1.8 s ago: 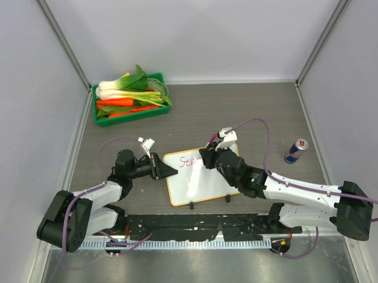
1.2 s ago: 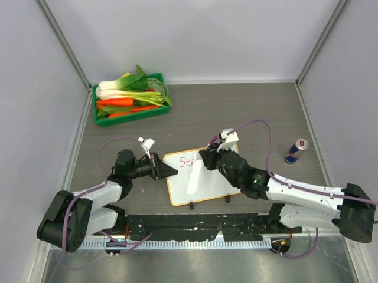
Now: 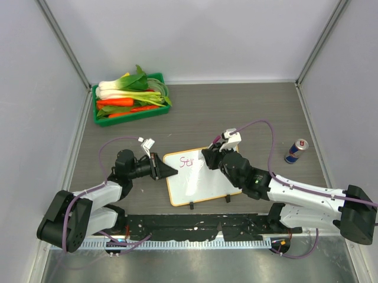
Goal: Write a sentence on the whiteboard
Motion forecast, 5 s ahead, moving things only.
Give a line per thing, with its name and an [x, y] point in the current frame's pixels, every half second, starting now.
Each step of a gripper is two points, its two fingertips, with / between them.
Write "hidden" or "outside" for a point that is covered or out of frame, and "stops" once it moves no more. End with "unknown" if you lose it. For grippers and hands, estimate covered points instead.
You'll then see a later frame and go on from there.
white marker with magenta cap: [210, 148] [210, 150] [210, 150] [211, 148] [212, 147] [213, 149] [214, 149] [216, 146] stops

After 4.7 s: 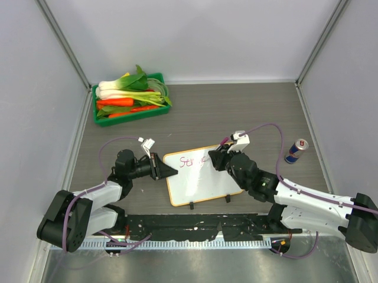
white marker with magenta cap: [217, 149] [218, 146] [217, 146] [217, 148] [216, 150] [214, 152] [213, 153] [215, 151] [219, 146] [222, 145] [224, 145]
robot's right gripper: [211, 151]/[213, 151] [213, 148]/[215, 148] [213, 148]/[215, 148] [212, 150]/[214, 150] [211, 153]/[213, 153] [211, 156]/[213, 156] [208, 157]/[210, 156] [208, 156]/[210, 156] [212, 149]/[213, 149] [216, 147]/[218, 147] [220, 147]/[222, 146]

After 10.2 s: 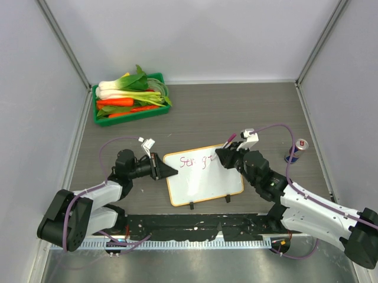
white marker with magenta cap: [224, 147] [228, 147] [227, 138] [225, 139] [222, 136] [220, 139] [217, 139] [215, 139] [215, 141] stops
orange-framed whiteboard: [204, 174] [204, 174] [199, 176] [198, 175] [199, 176] [196, 174] stops
robot's left gripper: [176, 171]/[177, 171] [176, 170]/[177, 171] [169, 172]/[172, 173] [166, 172]/[170, 173] [167, 172]/[170, 172] [164, 172]/[167, 172] stops
robot's right gripper: [218, 150]/[220, 149] [222, 151]/[224, 151] [219, 140]/[221, 140] [218, 142]/[220, 142] [216, 140]/[218, 139] [213, 144]/[215, 143] [211, 140]/[212, 140] [209, 141]/[211, 140] [210, 144]/[211, 143] stops

